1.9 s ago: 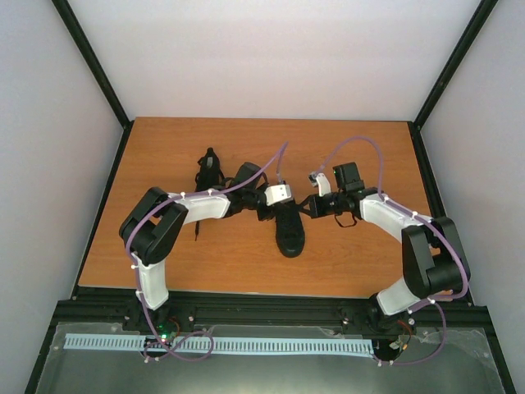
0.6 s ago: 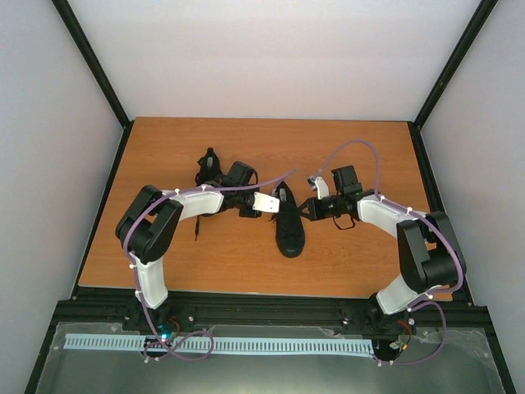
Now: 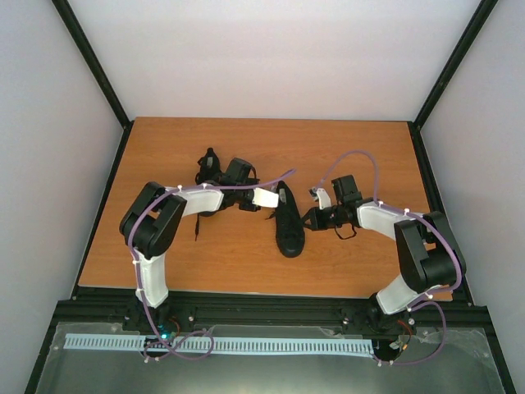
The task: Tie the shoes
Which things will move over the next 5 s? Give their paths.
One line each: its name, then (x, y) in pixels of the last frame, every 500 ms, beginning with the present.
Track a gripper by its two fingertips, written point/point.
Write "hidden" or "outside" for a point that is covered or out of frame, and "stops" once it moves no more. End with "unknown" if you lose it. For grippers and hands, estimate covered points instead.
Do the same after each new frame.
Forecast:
robot's left gripper: (266, 195)/(266, 195) (265, 195)/(265, 196) (265, 197)/(265, 197) (262, 213)/(262, 214) (261, 216)/(261, 216) (264, 209)/(260, 221) (274, 193)/(272, 209) (281, 200)/(280, 213) (279, 209)/(279, 209) (270, 220)/(270, 221) (274, 204)/(273, 222)
robot's right gripper: (300, 223)/(301, 223) (301, 226)/(302, 226) (301, 226)/(302, 226) (303, 213)/(304, 213) (303, 213)/(303, 214) (300, 213)/(304, 213) (301, 210)/(313, 210) (302, 210)/(314, 209) (304, 207)/(316, 207) (297, 199)/(307, 202) (296, 198)/(303, 202)

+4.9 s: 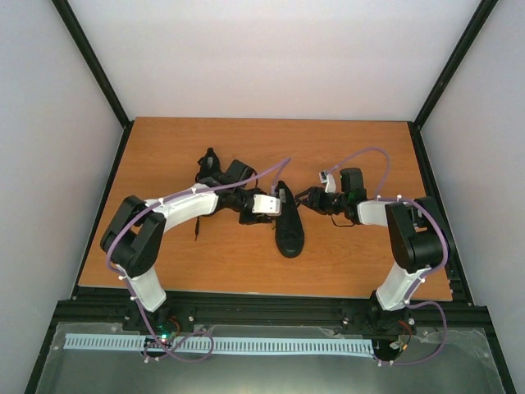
robot's left gripper: (272, 208)/(271, 223) (290, 195)/(294, 209) (289, 197)/(293, 206) (288, 201)/(292, 211) (287, 205)/(289, 210) (286, 205)/(287, 210) (284, 208)/(285, 211) (284, 209)/(284, 209) (285, 208)/(285, 209) (285, 208)/(286, 212) (279, 199)/(279, 222)
robot's right gripper: (296, 198)/(303, 202) (296, 199)/(300, 201) (296, 200)/(300, 202) (297, 204)/(298, 204) (300, 201)/(300, 201) (303, 201)/(304, 201) (304, 200)/(305, 200) (306, 201)/(306, 201) stops

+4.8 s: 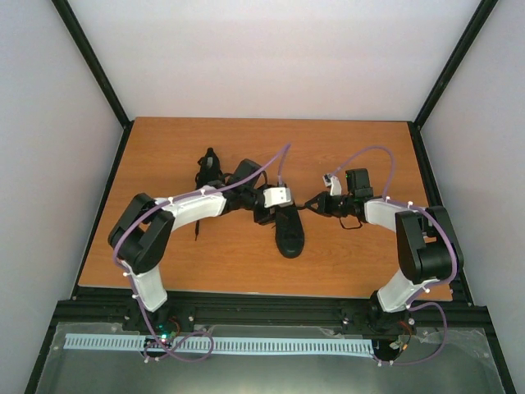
robot's left gripper: (284, 201)/(286, 219) (269, 203)/(268, 224) (267, 215)/(266, 221) (263, 199)/(263, 199) (263, 196)/(262, 203) (275, 198)/(272, 215) (278, 208)/(276, 224) (291, 202)/(293, 211) (287, 206)/(288, 211) stops
robot's right gripper: (306, 205)/(307, 205) (305, 205)/(306, 205) (305, 206)/(306, 206) (306, 214)/(307, 214) (306, 214)/(307, 214) (300, 204)/(301, 204) (300, 202)/(300, 202) (300, 200)/(300, 200) (300, 197)/(301, 197) stops

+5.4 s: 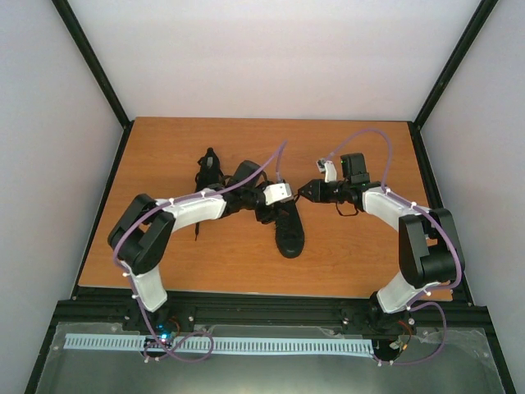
robot's left gripper: (282, 196)/(287, 216) (275, 210)/(278, 223) (276, 216)/(278, 224) (276, 220)/(276, 221) (268, 225)/(268, 225) (269, 213)/(272, 227) (286, 198)/(291, 212) (288, 202)/(290, 210) (285, 207)/(286, 213) (282, 210)/(284, 214) (282, 211)/(283, 213)
robot's right gripper: (299, 192)/(305, 192) (300, 191)/(306, 192) (300, 192)/(306, 193) (300, 192)/(306, 193) (294, 195)/(302, 196) (288, 199)/(299, 201) (290, 201)/(298, 202) (293, 203)/(294, 203) (294, 198)/(295, 198) stops

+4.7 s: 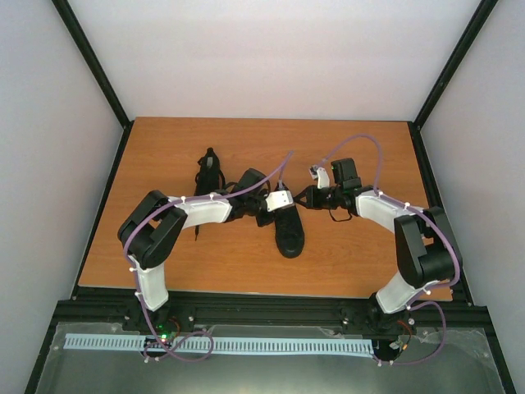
black lace-up shoe: (289, 222) (289, 222) (289, 222) (289, 222) (289, 222) (288, 222) (299, 219) (327, 210) (331, 209) stops
black lace-up shoe: (209, 184) (209, 184) (209, 184) (209, 184) (209, 184) (209, 184) (209, 184) (209, 184) (211, 184) (228, 197) (242, 209)
robot's left gripper: (282, 210)/(283, 214) (283, 211)/(283, 213) (283, 211)/(283, 213) (283, 199)/(286, 216) (258, 188)/(266, 214) (186, 175)/(202, 200) (170, 191)/(191, 211) (176, 192)/(198, 201) (193, 198)/(214, 202) (217, 207)/(228, 209) (217, 210)/(233, 222)
robot's right gripper: (295, 199)/(296, 199) (296, 198)/(296, 198) (296, 198)/(297, 198) (295, 195)/(305, 196) (285, 183)/(307, 181) (276, 189)/(293, 185) (292, 189)/(293, 188) (329, 177)/(331, 177) (323, 172)/(338, 169) (308, 179)/(323, 176) (291, 192)/(306, 188)

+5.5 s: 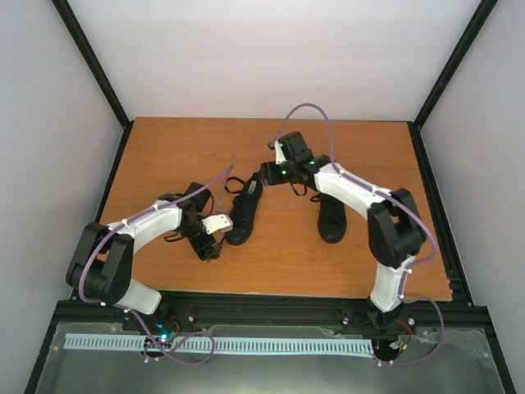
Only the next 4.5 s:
black lace-up shoe: (244, 210) (243, 210) (252, 201) (273, 174) (273, 174) (274, 165) (270, 181) (265, 207) (252, 215) (248, 218)
robot's left gripper: (206, 237)/(218, 257) (205, 191)/(218, 210) (204, 182)/(217, 203) (217, 176)/(226, 199) (248, 196)/(252, 220) (263, 194)/(264, 220) (256, 206)/(256, 206) (227, 182)/(227, 182) (237, 193)/(237, 194) (236, 186)/(236, 186)
robot's right gripper: (260, 175)/(277, 171) (253, 180)/(259, 179) (256, 172)/(256, 171) (272, 137)/(273, 136) (274, 138)/(275, 137) (278, 126)/(279, 126) (283, 128)/(285, 128) (276, 171)/(277, 171) (259, 180)/(260, 180) (259, 183)/(272, 180)

